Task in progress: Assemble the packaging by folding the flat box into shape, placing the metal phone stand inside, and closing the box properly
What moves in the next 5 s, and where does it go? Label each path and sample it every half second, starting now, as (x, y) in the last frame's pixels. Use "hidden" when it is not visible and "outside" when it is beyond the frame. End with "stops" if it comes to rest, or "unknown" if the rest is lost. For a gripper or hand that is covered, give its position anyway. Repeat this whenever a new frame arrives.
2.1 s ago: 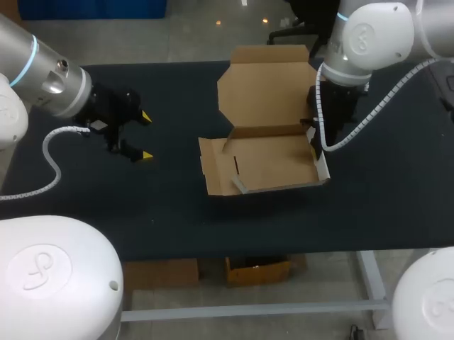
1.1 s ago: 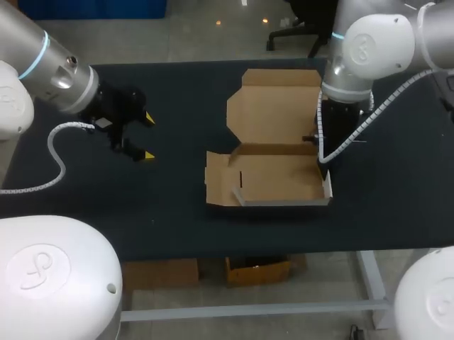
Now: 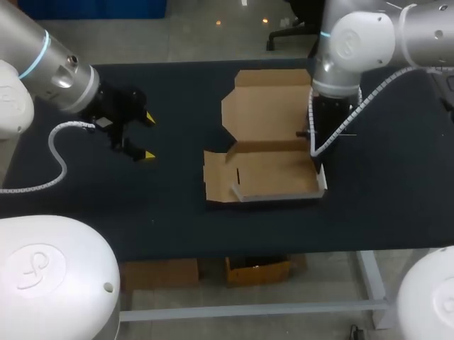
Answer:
cardboard mailer box: (268, 140) (265, 137) (261, 138) (258, 142) (256, 144) stops
robot's right gripper: (323, 169) (318, 165) (314, 161) (311, 165) (309, 169) (308, 170) (309, 171) stops

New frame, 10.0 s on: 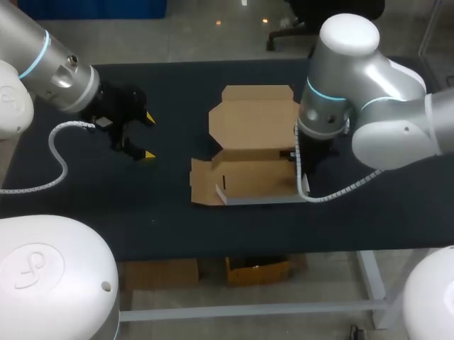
robot's left gripper: (149, 137) (149, 137) (149, 137) (149, 137) (149, 137) (149, 137) (149, 137) (150, 135) (152, 143) (164, 154) (168, 152)

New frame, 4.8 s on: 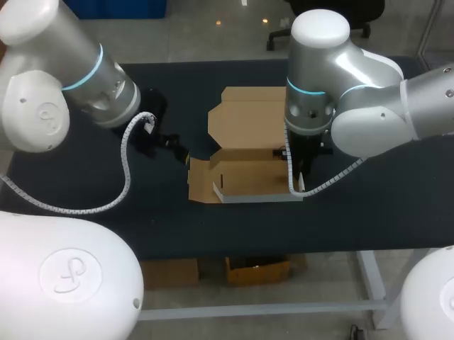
robot's left gripper: (167, 154) (170, 158) (173, 167) (175, 167) (180, 172) (186, 175) (193, 179) (197, 176) (206, 169) (217, 165) (215, 166)

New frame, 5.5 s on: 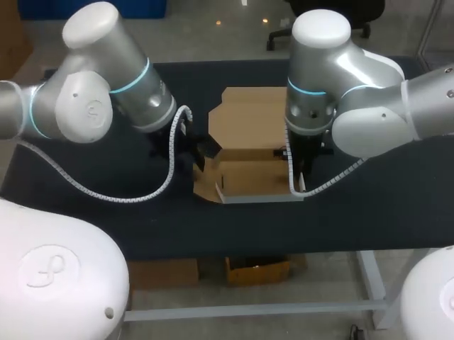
robot's left gripper: (194, 167) (178, 168) (179, 175) (192, 174) (201, 172) (210, 170) (215, 169) (222, 171) stops

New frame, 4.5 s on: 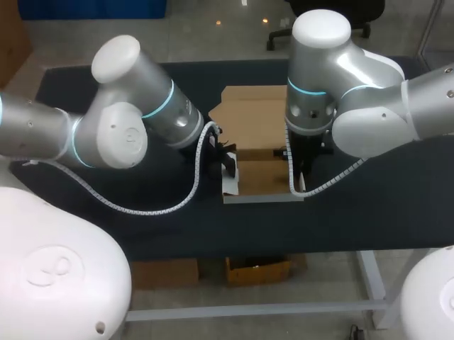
robot's left gripper: (225, 172) (223, 172) (224, 171) (223, 173) (222, 175) (221, 176) (220, 177) (221, 177) (219, 177) stops
robot's right gripper: (303, 175) (303, 175) (303, 175) (303, 175) (303, 175) (303, 174) (300, 165) (315, 160) (332, 161) (336, 163) (357, 163)

